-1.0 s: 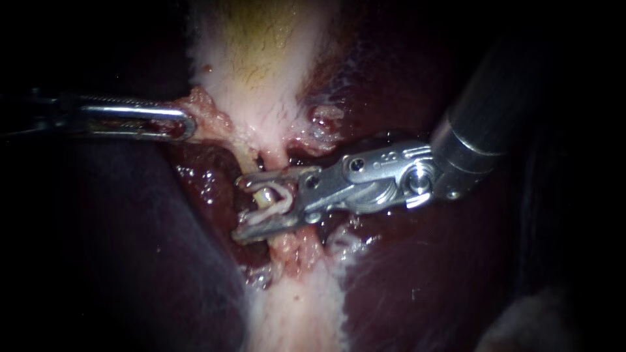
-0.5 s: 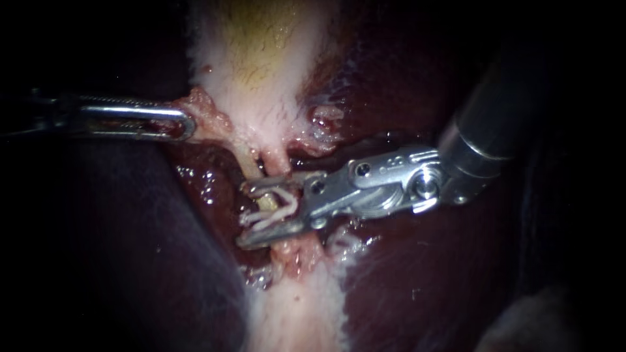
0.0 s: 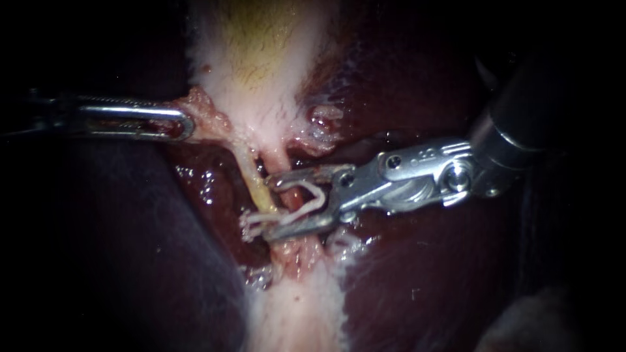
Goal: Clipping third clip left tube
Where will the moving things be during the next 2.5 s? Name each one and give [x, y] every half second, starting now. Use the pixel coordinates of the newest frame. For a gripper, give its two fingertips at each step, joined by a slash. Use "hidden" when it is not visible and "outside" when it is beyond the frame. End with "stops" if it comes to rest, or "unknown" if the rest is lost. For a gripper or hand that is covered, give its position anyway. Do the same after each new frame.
white surgical clip: [299, 200] [288, 181] [269, 179] [250, 177] [242, 175] [242, 173]
right gripper: [267, 181]/[264, 237] [255, 161]/[246, 218] [237, 158]/[228, 214] [219, 155]/[210, 210] [211, 156]/[201, 205] [209, 160]/[200, 199]

